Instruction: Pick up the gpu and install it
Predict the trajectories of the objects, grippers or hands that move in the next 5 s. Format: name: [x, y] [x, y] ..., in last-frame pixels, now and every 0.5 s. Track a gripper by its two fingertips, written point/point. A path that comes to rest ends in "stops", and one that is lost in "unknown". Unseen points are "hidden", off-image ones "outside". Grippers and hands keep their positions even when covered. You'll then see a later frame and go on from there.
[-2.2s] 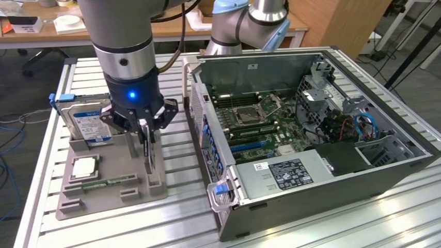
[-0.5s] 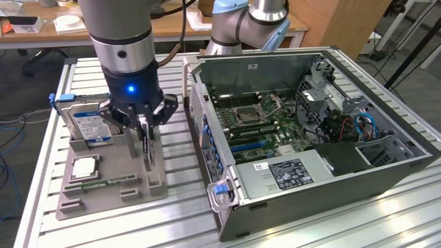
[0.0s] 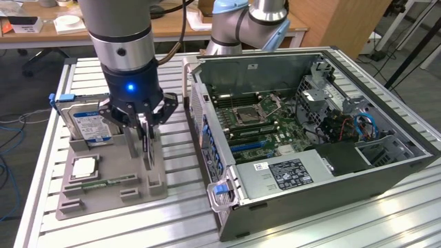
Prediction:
graphics card: [147, 143] [147, 141] [147, 141] [147, 140] [147, 139] [146, 138] [146, 137] [146, 136] stops
gripper: [152, 136]/[143, 137] [152, 135]/[143, 136] [151, 134]/[143, 135] [151, 134]/[143, 134] [151, 133]/[142, 134] [151, 132]/[142, 133] [151, 131]/[142, 132] [151, 130]/[142, 131] stops

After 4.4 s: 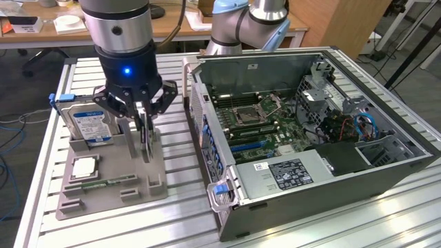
graphics card: [145, 134] [145, 133] [145, 132] [145, 131] [145, 130] [145, 129] [145, 128] [144, 126] [144, 125] stops
gripper: [150, 128]/[141, 129] [150, 127]/[141, 128] [150, 126]/[141, 126] [150, 124]/[141, 125] [149, 123]/[140, 124] [149, 122]/[140, 123] [149, 121]/[140, 122] [149, 120]/[140, 121] [149, 118]/[139, 119] stops

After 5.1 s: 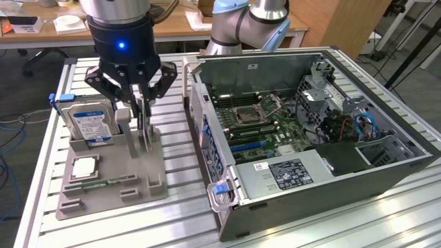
graphics card: [143, 122] [143, 120] [143, 119] [142, 117] [142, 115] [142, 113] [142, 111] [141, 109] [141, 107] [140, 105] [140, 103]
gripper: [148, 115]/[138, 116] [148, 113]/[138, 114] [147, 112]/[138, 112] [147, 110]/[137, 111] [147, 108]/[137, 109] [146, 106]/[136, 107] [146, 104]/[136, 105] [146, 102]/[136, 103] [145, 100]/[135, 101] [145, 98]/[135, 99] [145, 96]/[134, 97]

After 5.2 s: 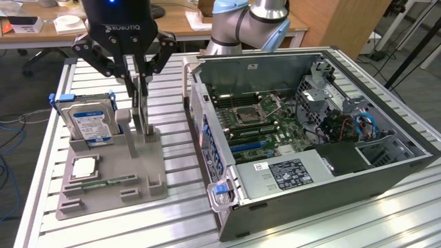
graphics card: [140, 102] [139, 100] [139, 98] [139, 96] [139, 96] [140, 96] [142, 96] [145, 96] [148, 95] [151, 95] [154, 95]
gripper: [144, 95]/[134, 96] [144, 92]/[133, 93] [144, 90]/[133, 91] [143, 89]/[132, 90] [143, 89]/[132, 90] [144, 89]/[133, 90] [146, 89]/[135, 89] [150, 88]/[139, 89] [153, 88]/[142, 89] [156, 88]/[145, 88] [158, 87]/[147, 88]

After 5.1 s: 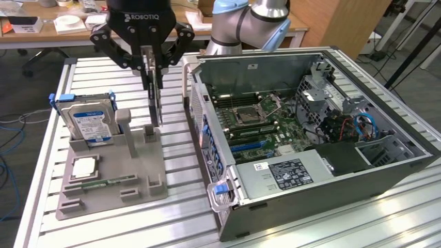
graphics card: [154, 94] [157, 94] [161, 93] [164, 93] [168, 93] [172, 92] [176, 92] [179, 92] [183, 91] [187, 91] [191, 91]
gripper: [159, 87]/[148, 88] [162, 87]/[151, 88] [164, 87]/[154, 88] [168, 87]/[157, 87] [171, 86]/[161, 87] [175, 86]/[165, 87] [179, 85]/[169, 86] [183, 85]/[173, 86] [187, 85]/[177, 85] [190, 84]/[180, 85] [194, 84]/[184, 85]

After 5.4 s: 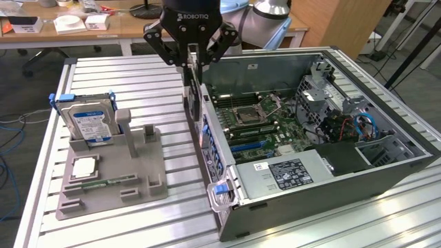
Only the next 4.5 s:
graphics card: [194, 90] [199, 90] [203, 90] [207, 89] [211, 89] [216, 89] [220, 88] [224, 88] [228, 87] [231, 87]
gripper: [197, 84]/[187, 84] [201, 83]/[191, 84] [205, 83]/[195, 84] [209, 83]/[200, 83] [213, 82]/[204, 83] [217, 82]/[208, 82] [221, 81]/[212, 82] [225, 81]/[216, 82] [229, 81]/[220, 81] [232, 80]/[223, 81]

